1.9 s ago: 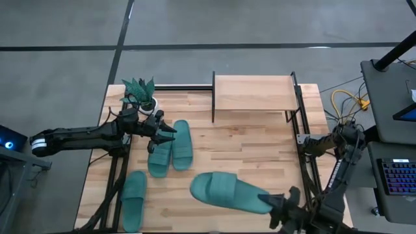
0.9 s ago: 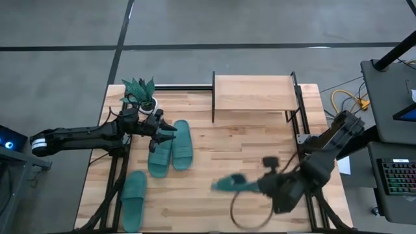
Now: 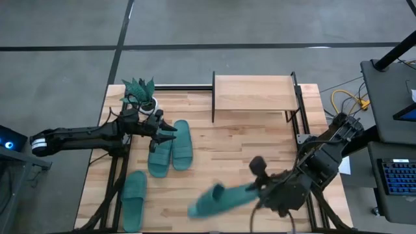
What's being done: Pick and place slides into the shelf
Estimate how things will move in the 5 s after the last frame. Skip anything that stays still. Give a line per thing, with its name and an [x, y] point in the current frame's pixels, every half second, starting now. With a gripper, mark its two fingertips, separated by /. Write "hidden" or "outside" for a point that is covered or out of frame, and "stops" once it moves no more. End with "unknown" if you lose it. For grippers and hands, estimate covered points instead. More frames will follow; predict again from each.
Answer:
teal slide sandal: [224, 200] [228, 218] [223, 206] [230, 148] [237, 90] [243, 89] [250, 89] [246, 95] [230, 113] [223, 129] [222, 133]
robot's left gripper: [177, 130]/[176, 136] [177, 129]/[176, 135] [177, 129]/[176, 135] [177, 129]/[176, 135] [177, 128]/[176, 135] [177, 128]/[176, 135] [177, 128]/[176, 135] [177, 128]/[176, 135] [178, 122]/[179, 130] [191, 115]/[191, 128] [199, 114]/[198, 128]
robot's right gripper: [249, 195]/[247, 192] [247, 203]/[245, 203] [243, 187]/[242, 186] [235, 120]/[236, 118] [250, 105]/[251, 104] [259, 94]/[260, 93] [268, 95]/[270, 94] [260, 109]/[261, 107] [247, 122]/[248, 120] [242, 139]/[243, 137] [243, 143]/[243, 140]

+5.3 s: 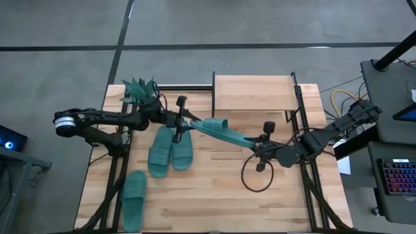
teal slide sandal: [222, 132] [218, 127] [202, 125] [199, 126] [204, 132] [211, 139] [213, 138] stops
robot's left gripper: [202, 122]/[201, 127] [195, 124]/[195, 125] [177, 125]/[177, 126] [177, 126]/[177, 127] [183, 130]/[183, 131] [191, 138]/[190, 139] [193, 134]/[193, 135] stops
robot's right gripper: [243, 142]/[243, 140] [247, 137]/[250, 128] [262, 156]/[264, 145] [249, 191]/[250, 181] [230, 200]/[235, 194] [228, 184]/[234, 176] [236, 172]/[242, 160] [241, 168]/[242, 156] [231, 159]/[232, 149] [225, 151]/[225, 141] [225, 144]/[225, 135]

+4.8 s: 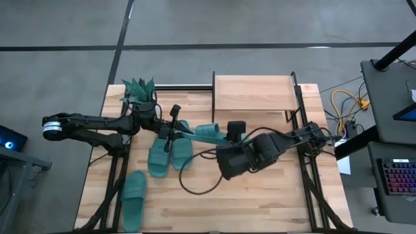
teal slide sandal: [214, 136] [214, 136] [223, 134] [232, 131] [247, 111] [261, 92] [268, 90] [277, 88] [284, 87] [282, 90] [282, 92]
robot's left gripper: [193, 134]/[193, 135] [193, 134]/[193, 135] [191, 131]/[190, 135] [179, 115]/[179, 126] [181, 116]/[181, 127] [187, 118]/[186, 129] stops
robot's right gripper: [224, 149]/[225, 139] [226, 143]/[226, 134] [229, 141]/[229, 138] [243, 137]/[244, 135] [256, 116]/[258, 114] [262, 102]/[263, 100] [269, 100]/[270, 98] [277, 96]/[279, 95] [286, 95]/[288, 94] [283, 99]/[287, 96] [281, 104]/[285, 101]

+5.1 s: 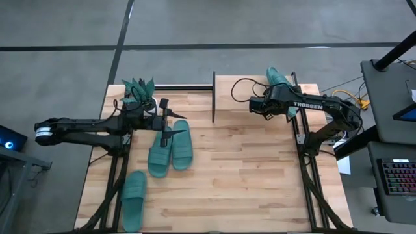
teal slide sandal: [282, 92] [276, 95] [274, 97] [273, 96] [273, 96] [273, 96] [273, 96] [273, 96] [274, 96] [278, 94] [281, 93]
robot's right gripper: [281, 104]/[285, 101] [273, 105]/[281, 99] [268, 108]/[277, 102] [267, 103]/[275, 97] [268, 102]/[270, 94] [270, 101]/[272, 94] [270, 96]/[270, 89] [272, 90]/[273, 84] [274, 86]/[274, 86] [277, 83]/[277, 83] [279, 81]/[279, 81]

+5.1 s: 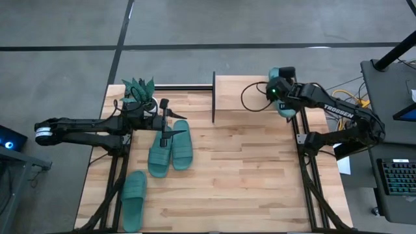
teal slide sandal: [282, 92] [283, 94] [281, 89] [281, 84] [282, 85] stops
robot's right gripper: [282, 83]/[282, 83] [286, 86]/[286, 86] [281, 79]/[281, 79] [281, 73]/[281, 73] [282, 73]/[282, 73] [284, 75]/[284, 75] [284, 76]/[284, 75] [286, 80]/[286, 76] [272, 92]/[274, 86] [248, 113]/[248, 107] [239, 133]/[239, 127]

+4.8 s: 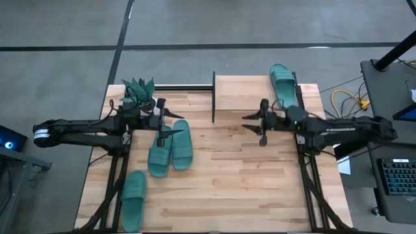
teal slide sandal: [182, 145] [182, 145] [182, 145] [182, 145] [183, 147] [183, 149] [183, 140] [183, 130] [188, 104] [198, 92] [205, 90]
robot's left gripper: [184, 118]/[183, 129] [184, 119]/[184, 129] [182, 126]/[182, 134] [180, 138]/[179, 146] [179, 144]/[177, 151] [180, 148]/[178, 152] [179, 147]/[179, 147] [176, 135]/[176, 135] [185, 113]/[185, 113] [196, 104]/[196, 104] [204, 102]/[204, 102]
robot's right gripper: [241, 125]/[241, 119] [236, 136]/[236, 130] [236, 135]/[236, 129] [236, 136]/[236, 130] [236, 136]/[236, 130] [236, 136]/[236, 130] [236, 136]/[236, 130] [236, 134]/[236, 128] [237, 125]/[237, 119] [234, 121]/[236, 110] [232, 111]/[238, 98]

